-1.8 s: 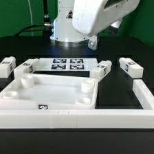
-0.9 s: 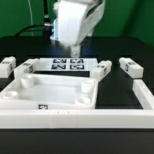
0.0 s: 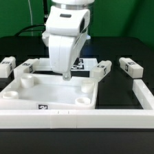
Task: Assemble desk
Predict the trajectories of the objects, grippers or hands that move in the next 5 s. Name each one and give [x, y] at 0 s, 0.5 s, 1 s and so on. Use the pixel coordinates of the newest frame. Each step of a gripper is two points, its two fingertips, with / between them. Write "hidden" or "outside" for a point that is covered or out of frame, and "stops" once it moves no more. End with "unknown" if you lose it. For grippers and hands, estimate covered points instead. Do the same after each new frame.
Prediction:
white square tabletop: [51, 92] [51, 92] [51, 92] [53, 92] [55, 93] [62, 94] [76, 95] [87, 96] [97, 96] stops
gripper: [68, 78]/[74, 66] [67, 88]/[72, 75] [68, 92]/[73, 79] [71, 85]/[71, 84] [71, 85]/[71, 84] [80, 85]/[80, 83] [86, 85]/[86, 83] [100, 86]/[100, 84] [107, 86]/[106, 84] [108, 85]/[107, 77] [110, 67]/[114, 58]

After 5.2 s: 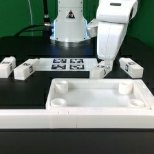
gripper: [109, 68]/[114, 58] [117, 61]/[127, 54] [117, 60]/[134, 55] [122, 60]/[143, 57] [124, 59]/[145, 56] [126, 59]/[146, 56] [126, 60]/[146, 57] [124, 60]/[143, 57] [124, 64]/[142, 60] [125, 70]/[144, 66] [129, 68]/[140, 66]

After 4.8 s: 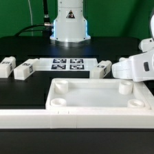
white table leg with tags: [132, 68] [131, 67] hidden [134, 50] [136, 45] [139, 45] [140, 44] [142, 46] [147, 45] [149, 52] [149, 59]
gripper: [127, 69]/[142, 66] [130, 68]/[138, 66] [131, 61]/[139, 59] [129, 49]/[138, 46] [131, 45]/[140, 42] [134, 43]/[144, 40] [134, 36]/[145, 34] [138, 38]/[149, 36] [142, 35]/outside [140, 45]/[152, 43] [144, 47]/outside

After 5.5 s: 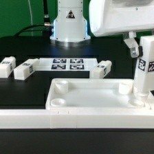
white table leg with tags: [147, 67] [144, 68] [142, 70] [141, 71] [141, 74] [142, 76] [142, 76] [142, 77] [143, 77] stops
gripper: [140, 56]/[152, 54] [138, 57]/[151, 55] [132, 59]/[144, 57] [136, 60]/[148, 58] [136, 62]/[148, 60] [135, 65]/[147, 63] [135, 66]/[146, 64] [135, 66]/[147, 64] [136, 67]/[148, 65] [131, 63]/outside [132, 43]/outside

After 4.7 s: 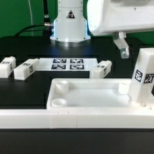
white table leg with tags: [144, 77] [144, 77] [144, 77] [144, 77] [144, 77] [143, 77] [142, 77] [141, 77] [140, 77] [139, 77] [138, 77]
gripper: [131, 57]/outside [132, 45]/outside [135, 51]/outside [137, 54]/outside [135, 61]/outside [139, 60]/[151, 56] [138, 60]/[151, 56] [135, 59]/[151, 58] [135, 58]/[151, 59] [138, 57]/[152, 59] [148, 57]/outside

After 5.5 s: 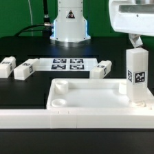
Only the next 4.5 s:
white table leg with tags: [137, 77] [138, 77] [139, 77] [140, 77] [140, 78] [141, 78] [138, 78] stops
gripper: [142, 55]/outside [138, 58]/outside [127, 65]/outside [127, 65]/outside [133, 63]/outside [135, 62]/[150, 59] [131, 62]/[148, 61] [131, 61]/[145, 62] [133, 60]/[144, 63] [128, 59]/outside

